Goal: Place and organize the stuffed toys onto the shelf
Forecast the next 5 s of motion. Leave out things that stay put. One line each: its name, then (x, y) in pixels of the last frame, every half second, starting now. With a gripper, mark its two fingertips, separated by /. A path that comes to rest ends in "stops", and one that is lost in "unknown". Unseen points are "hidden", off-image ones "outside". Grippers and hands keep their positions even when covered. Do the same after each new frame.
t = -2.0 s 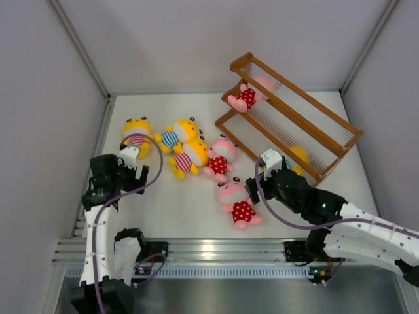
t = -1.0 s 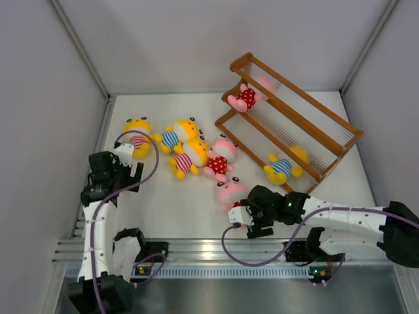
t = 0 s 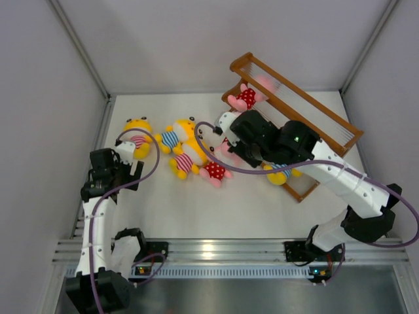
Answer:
pink toy in polka-dot dress: (238, 139) (268, 125) (274, 122) (279, 120) stops
pink toy in polka-dot dress: (220, 163) (220, 163) (220, 163) (220, 163) (220, 163) (219, 163) (217, 164) (224, 169) (241, 173) (247, 170) (233, 163)
robot's left gripper: (112, 173)/(136, 179) (113, 173)/(136, 180) (114, 174)/(137, 181) (114, 174)/(137, 181) (115, 174)/(138, 181) (114, 175)/(137, 182) (114, 176)/(137, 182) (114, 176)/(137, 182) (113, 174)/(136, 181) (144, 134)/(163, 149) (204, 141)/(211, 161)
robot's right gripper: (247, 155)/(248, 154) (272, 140)/(273, 140) (276, 139)/(277, 138) (274, 143)/(283, 135) (257, 147)/(270, 132) (218, 196)/(224, 180) (212, 182)/(215, 176) (221, 173)/(221, 173) (251, 178)/(251, 178) (254, 176)/(254, 175) (241, 169)/(242, 168)

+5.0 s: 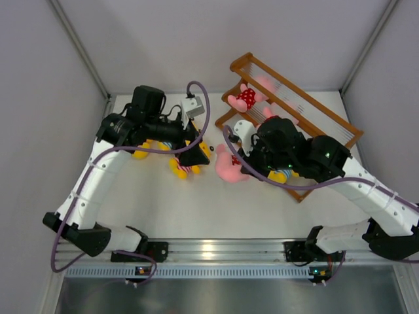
pink toy in polka-dot dress: (234, 163) (223, 160) (221, 161) (217, 159) (240, 152) (271, 159) (287, 165) (288, 167) (298, 169) (307, 161) (311, 154)
robot's left gripper: (202, 141)/(209, 161) (217, 154)/(219, 160) (218, 159)/(219, 160) (217, 158)/(217, 159) (207, 140)/(216, 163) (199, 132)/(211, 154) stops
robot's right gripper: (242, 169)/(243, 169) (230, 166)/(231, 165) (222, 177)/(234, 154) (214, 164)/(223, 149) (235, 152)/(235, 151) (263, 158)/(263, 157) (287, 165)/(288, 164) (282, 166)/(282, 166) (292, 168)/(293, 167) (308, 165)/(308, 164) (305, 162)/(306, 161)

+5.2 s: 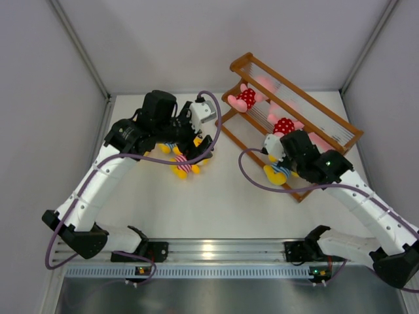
robot's left gripper: (200, 132)/(212, 155) (200, 132)/(212, 155) (200, 132)/(211, 155) (196, 130)/(209, 153) (161, 123)/(180, 142) (158, 123)/(178, 142) (157, 123)/(177, 142) (158, 124)/(177, 143) (158, 124)/(177, 143) (158, 126)/(177, 145) (156, 129)/(175, 148)
robot's right gripper: (301, 158)/(302, 157) (304, 157)/(306, 154) (302, 163)/(315, 144) (283, 154)/(293, 134) (284, 142)/(288, 135) (277, 132)/(277, 132) (277, 136)/(278, 136) (276, 133)/(278, 132) (257, 127)/(269, 122) (253, 138)/(272, 125) (278, 159)/(298, 144)

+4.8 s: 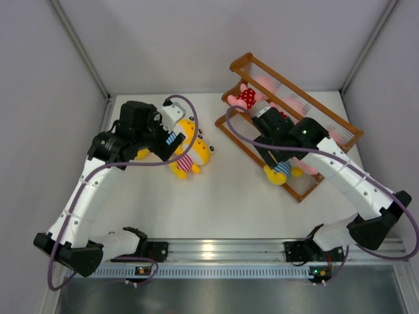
pink toy in polka-dot dress: (316, 152) (315, 151) (314, 147) (312, 144) stops
yellow toy with red stripes: (190, 157) (190, 157) (190, 157) (190, 157) (190, 157) (190, 157) (191, 155) (195, 149) (195, 201) (196, 213) (197, 214)
robot's left gripper: (156, 129)/(175, 148) (156, 129)/(174, 148) (157, 130)/(176, 149) (157, 130)/(176, 149) (152, 138)/(170, 153) (121, 157)/(142, 161) (111, 161)/(132, 165) (113, 159)/(134, 163) (116, 156)/(136, 160) stops
robot's right gripper: (275, 159)/(295, 145) (287, 174)/(303, 157) (303, 162)/(304, 161) (300, 153)/(301, 151) (291, 147)/(305, 132) (201, 158)/(213, 139) (180, 177)/(190, 162) (187, 162)/(188, 161) (212, 103)/(212, 102) (203, 194)/(203, 174) (186, 238)/(187, 215)

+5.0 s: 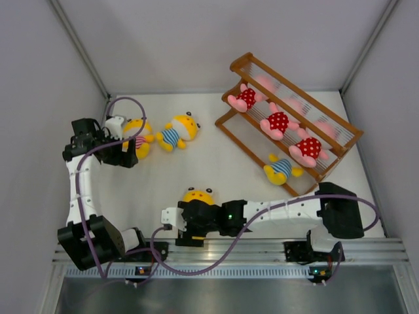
yellow toy with red stripes: (197, 214) (196, 209) (214, 110) (268, 61) (273, 66) stops
yellow toy with red stripes: (137, 137) (137, 137) (137, 137) (137, 137) (137, 137) (137, 137) (137, 137) (137, 137) (140, 136) (139, 141) (155, 147)
robot's left gripper: (117, 156)/(137, 161) (117, 156)/(137, 161) (117, 156)/(137, 161) (116, 156)/(137, 160) (115, 155)/(136, 161) (115, 155)/(136, 161) (114, 156)/(135, 162) (115, 152)/(134, 157) (132, 148)/(134, 148) (131, 138)/(131, 138) (142, 149)/(142, 149)
robot's right gripper: (186, 238)/(187, 215) (192, 218)/(192, 217) (213, 110)/(214, 109) (254, 74)/(254, 73) (260, 77)/(261, 76) (256, 83)/(266, 69) (250, 86)/(267, 63) (246, 86)/(263, 60) (244, 105)/(260, 79) (213, 139)/(226, 109) (167, 162)/(175, 138)

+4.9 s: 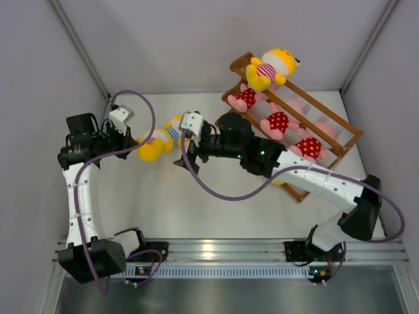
yellow toy with red stripes: (154, 144) (157, 156) (158, 157) (185, 108) (266, 74) (312, 95) (314, 100) (316, 104) stops
robot's left gripper: (138, 143)/(138, 143) (146, 153)/(146, 153) (147, 152)/(147, 152) (129, 137)/(148, 146) (126, 140)/(146, 148) (127, 142)/(147, 150) (127, 142)/(147, 150) (130, 150)/(149, 157) (128, 170)/(147, 173) (110, 164)/(132, 166) (113, 164)/(134, 166)
robot's right gripper: (174, 161)/(183, 133) (159, 159)/(167, 142) (155, 163)/(155, 161) (172, 135)/(173, 134) (279, 54)/(281, 52) (306, 107)/(307, 105) (304, 115)/(310, 108) (301, 113)/(321, 94) (206, 118)/(220, 95) (162, 157)/(171, 142) (160, 151)/(170, 140)

